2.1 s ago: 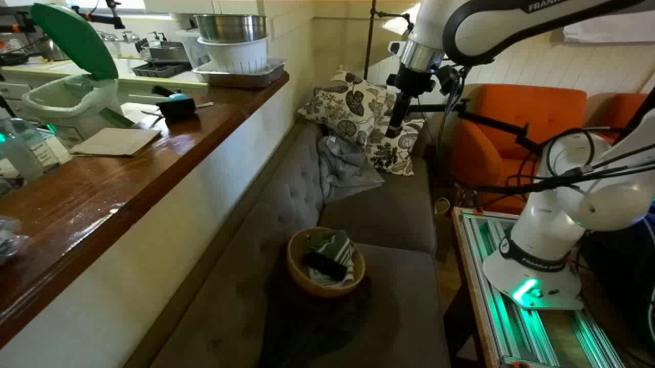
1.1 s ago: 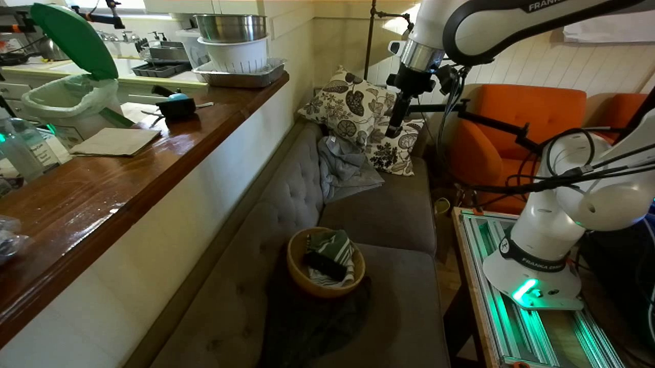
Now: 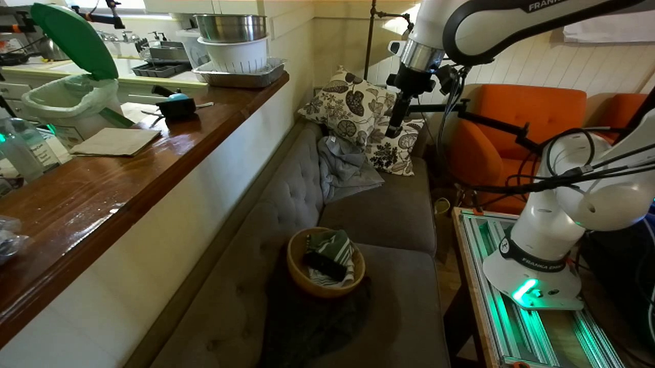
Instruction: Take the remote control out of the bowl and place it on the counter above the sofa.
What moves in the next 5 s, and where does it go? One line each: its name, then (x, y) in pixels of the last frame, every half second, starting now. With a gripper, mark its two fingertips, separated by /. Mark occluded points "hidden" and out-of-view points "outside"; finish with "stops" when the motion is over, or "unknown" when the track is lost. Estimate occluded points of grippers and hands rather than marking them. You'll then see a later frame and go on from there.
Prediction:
gripper: (393, 122)/(388, 136) (393, 122)/(388, 136) (397, 154)/(396, 169) (393, 169)/(394, 186) (381, 190)/(382, 209) (351, 243)/(348, 272) (330, 228)/(322, 254) (340, 224)/(329, 247) (343, 245)/(336, 267) (344, 244)/(339, 265) (346, 246)/(346, 263)

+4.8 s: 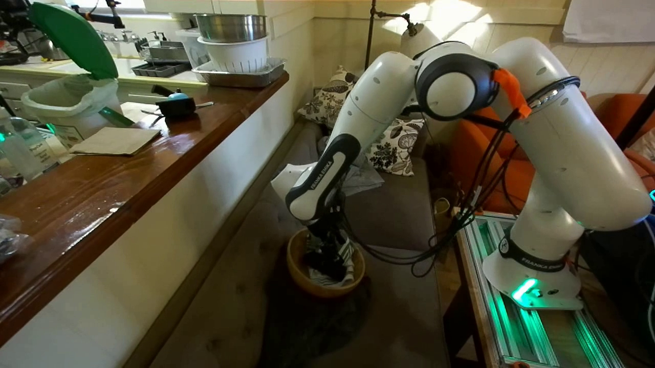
gripper: (344, 243)/(342, 261) (348, 255)/(350, 270) (342, 256)/(342, 273) (347, 243)/(348, 253) (357, 230)/(352, 234) (359, 224)/(353, 227) (359, 224)/(354, 225) (354, 227)/(350, 230) (359, 230)/(355, 232) (351, 243)/(346, 253) (348, 250)/(343, 262)

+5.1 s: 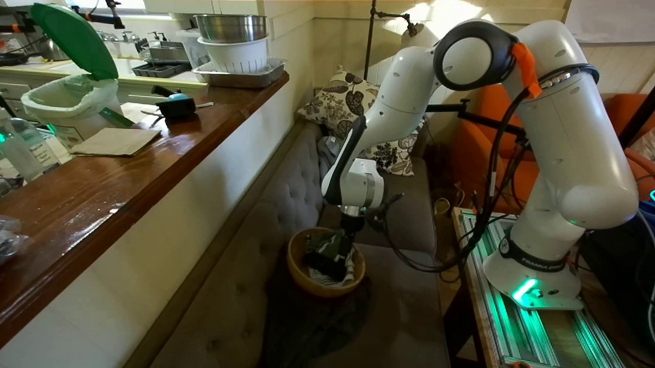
black remote control: (325, 266) (325, 266) (324, 265) (324, 266) (320, 244) (316, 221) (296, 200) (273, 178) (225, 162) (177, 147) (161, 156)
gripper: (348, 252)/(343, 263) (343, 263)/(337, 274) (336, 264)/(330, 275) (334, 268)/(331, 273) (335, 271)/(333, 274) (327, 228)/(326, 230) (314, 197)/(314, 198) (288, 188)/(289, 187) (268, 185)/(268, 184) (203, 165)/(199, 162) (185, 172)/(179, 168)

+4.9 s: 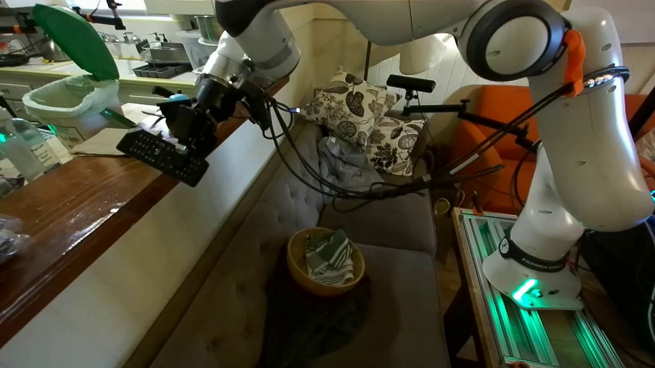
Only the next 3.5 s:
black remote control: (163, 156) (148, 154) (154, 156) (155, 158) (143, 163) (131, 169) stops
gripper: (185, 172)/(179, 168) (168, 171)/(157, 167) (165, 149)/(153, 144) (161, 167)/(147, 163) (134, 170)/(118, 166) (130, 176)/(114, 173) (140, 162)/(105, 157) (142, 115)/(98, 116)

